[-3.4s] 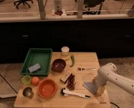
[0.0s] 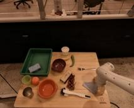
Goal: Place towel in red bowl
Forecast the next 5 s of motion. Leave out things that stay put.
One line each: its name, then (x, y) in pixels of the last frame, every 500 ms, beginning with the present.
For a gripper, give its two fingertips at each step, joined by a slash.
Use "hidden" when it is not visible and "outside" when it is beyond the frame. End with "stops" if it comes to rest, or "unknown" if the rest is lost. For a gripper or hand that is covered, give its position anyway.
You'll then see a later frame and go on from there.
grey-blue folded towel: (92, 87) (92, 87) (92, 87) (92, 87) (89, 87) (86, 86) (83, 86) (80, 85) (76, 85) (73, 84) (70, 84)
robot's right gripper: (102, 94)/(96, 81) (102, 94)/(96, 81) (102, 94)/(96, 81) (101, 95)/(94, 82) (99, 94)/(94, 85) (96, 90)/(96, 88) (96, 87)/(96, 86) (96, 84)/(95, 83) (94, 82)/(93, 82) (89, 82)/(88, 81) (83, 81)/(82, 81)

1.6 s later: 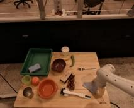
grey-blue folded towel: (92, 87) (89, 87) (85, 86) (82, 86) (79, 85) (76, 85) (73, 84) (69, 84) (66, 83) (63, 83) (60, 82)
robot's right gripper: (101, 95)/(94, 82) (98, 93)/(94, 85) (96, 89)/(96, 88) (96, 86)/(96, 85) (95, 84)/(95, 83) (93, 82)/(92, 82) (88, 82)/(87, 81) (81, 81)/(81, 81) (74, 81)/(74, 81) (69, 81)/(69, 81) (65, 81)/(64, 80)

